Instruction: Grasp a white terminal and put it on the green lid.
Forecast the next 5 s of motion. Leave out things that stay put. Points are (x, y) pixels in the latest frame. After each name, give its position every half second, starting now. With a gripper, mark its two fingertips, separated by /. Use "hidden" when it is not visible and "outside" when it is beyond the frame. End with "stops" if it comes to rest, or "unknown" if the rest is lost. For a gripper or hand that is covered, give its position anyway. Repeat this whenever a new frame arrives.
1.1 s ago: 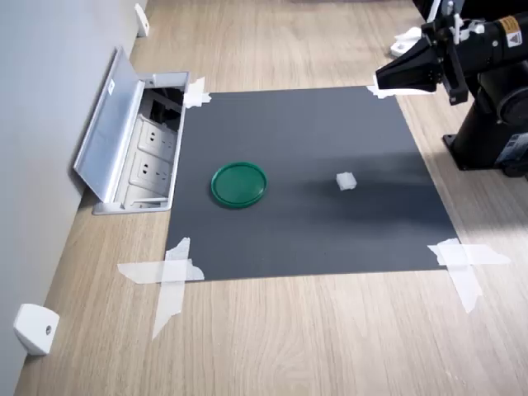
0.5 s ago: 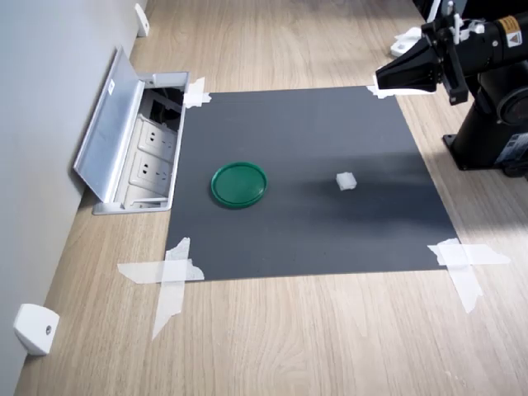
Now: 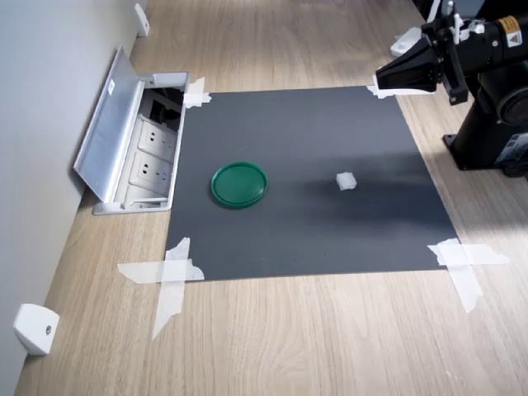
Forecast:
black robot gripper: (377, 73)/(380, 87) (377, 73)/(380, 87) (372, 72)/(376, 85) (356, 67)/(364, 78) (355, 91)/(370, 108) (353, 114)/(376, 138) (349, 137)/(374, 165) (339, 153)/(361, 182) (334, 161)/(355, 189) (335, 163)/(354, 191) (335, 168)/(351, 190)

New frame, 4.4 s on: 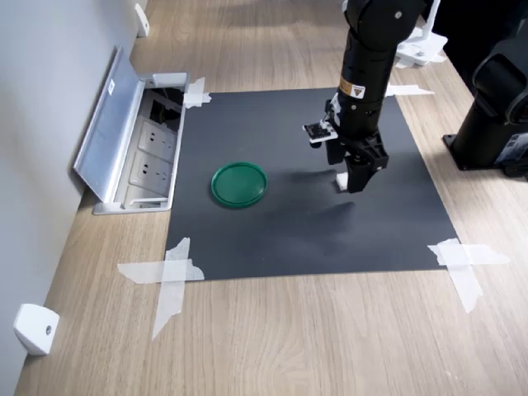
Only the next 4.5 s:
white terminal block: (346, 181) (344, 180) (343, 179) (322, 174) (262, 172) (244, 175) (241, 168) (242, 176) stops
black robot gripper: (335, 163)/(355, 191) (335, 167)/(352, 190) (336, 172)/(348, 189) (317, 170)/(327, 184) (259, 168)/(267, 182) (240, 171)/(247, 186) (237, 164)/(244, 179) (229, 150)/(240, 170) (246, 109)/(258, 128) (286, 76)/(296, 87)

